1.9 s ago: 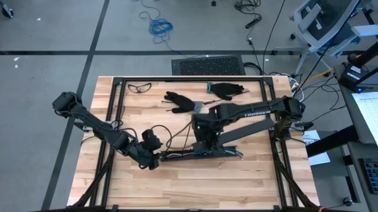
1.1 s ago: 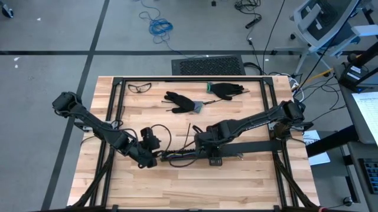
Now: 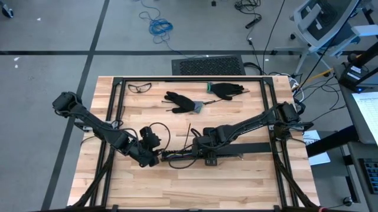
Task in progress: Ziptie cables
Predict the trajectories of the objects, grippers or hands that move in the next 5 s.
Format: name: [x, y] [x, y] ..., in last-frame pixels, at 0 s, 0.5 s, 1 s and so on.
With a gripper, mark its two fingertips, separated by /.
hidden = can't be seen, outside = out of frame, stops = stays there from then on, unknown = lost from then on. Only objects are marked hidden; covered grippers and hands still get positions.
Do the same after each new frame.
flat black duct cover: [239, 149] [240, 151] [240, 153] [238, 153] [236, 154] [234, 153] [232, 153] [230, 154] [234, 150] stops
black slotted cable duct: [199, 154] [199, 155] [200, 156] [200, 156] [200, 156] [200, 156] [199, 155] [198, 154] [201, 150] [201, 147] [200, 145]
bundle of colored wires: [203, 154] [203, 156] [203, 157] [203, 157] [203, 157] [203, 157] [203, 156] [201, 154] [205, 150] [204, 148] [204, 146]
black zip tie: [187, 138] [187, 140] [187, 141] [187, 141] [187, 141] [187, 141] [187, 140] [186, 137] [190, 131] [190, 128] [189, 126]
robot's right gripper: [205, 155]/[205, 146] [206, 157]/[206, 148] [210, 160]/[210, 151] [206, 159]/[206, 150] [206, 159]/[206, 150] [206, 160]/[206, 151] [206, 160]/[206, 151] [204, 157]/[204, 149] [206, 153]/[207, 144] [206, 150]/[206, 142] [206, 146]/[207, 137]

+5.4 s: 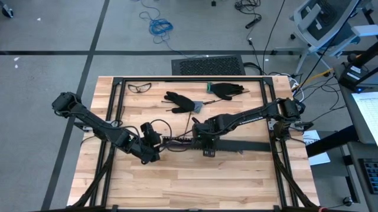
flat black duct cover: [233, 145] [229, 142] [227, 142] stops
black zip tie: [188, 125] [187, 122] [186, 122] [185, 122] [185, 122] [185, 122] [185, 120] [185, 112] stops
robot's left gripper: [162, 135]/[165, 143] [162, 135]/[165, 143] [163, 135]/[165, 143] [164, 135]/[166, 143] [179, 130]/[181, 138] [180, 135]/[180, 135] [191, 139]/[191, 139] [195, 135]/[195, 135] [194, 137]/[194, 137] [193, 139]/[193, 139] [192, 139]/[192, 139]

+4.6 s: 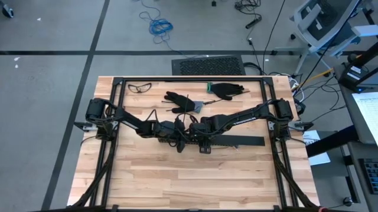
robot's right gripper: [201, 143]/[201, 134] [201, 143]/[201, 134] [201, 143]/[201, 134] [201, 143]/[201, 134] [202, 145]/[202, 133] [205, 145]/[204, 133] [212, 134]/[212, 129] [227, 138]/[227, 138] [228, 136]/[228, 136] [223, 132]/[223, 132] [223, 126]/[223, 126]

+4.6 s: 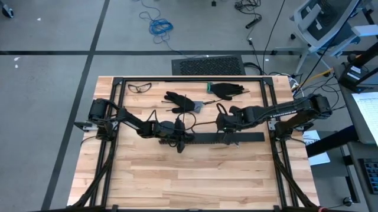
black zip tie: [184, 112] [185, 117] [186, 122] stops
robot's left gripper: [193, 139]/[193, 139] [196, 141]/[196, 141] [181, 128]/[181, 134] [163, 129]/[163, 137] [160, 130]/[162, 137] [161, 129]/[162, 137] [162, 130]/[162, 138] [162, 135]/[163, 143] stops
robot's right gripper: [223, 128]/[223, 128] [223, 127]/[223, 126] [213, 135]/[215, 126] [216, 142]/[217, 130] [218, 144]/[218, 132] stops

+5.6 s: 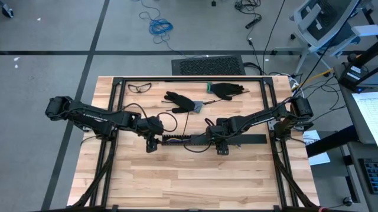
robot's left gripper: [162, 135]/[162, 143] [162, 135]/[162, 143] [157, 139]/[157, 146] [167, 139]/[166, 147] [172, 135]/[171, 143] [165, 131]/[164, 145] [165, 134]/[163, 147] [164, 134]/[164, 147] [166, 134]/[167, 146] [163, 131]/[163, 144] [165, 133]/[164, 146]

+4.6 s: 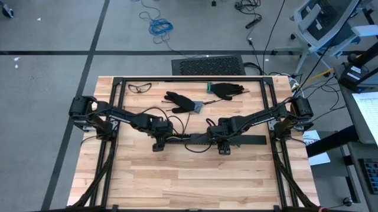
flat black duct cover: [229, 140] [229, 140] [229, 140] [228, 139] [228, 138] [228, 138] [228, 138] [228, 138] [225, 139] [220, 139] [217, 140]
black zip tie: [187, 124] [189, 124] [189, 128] [188, 131] [188, 131] [188, 131] [188, 131] [188, 131] [187, 133] [185, 135] [184, 135]
robot's right gripper: [220, 145]/[220, 134] [220, 145]/[220, 134] [220, 145]/[220, 134] [220, 144]/[220, 133] [216, 139]/[215, 127] [222, 134]/[222, 133] [225, 137]/[225, 137] [224, 139]/[224, 139] [217, 140]/[217, 140] stops

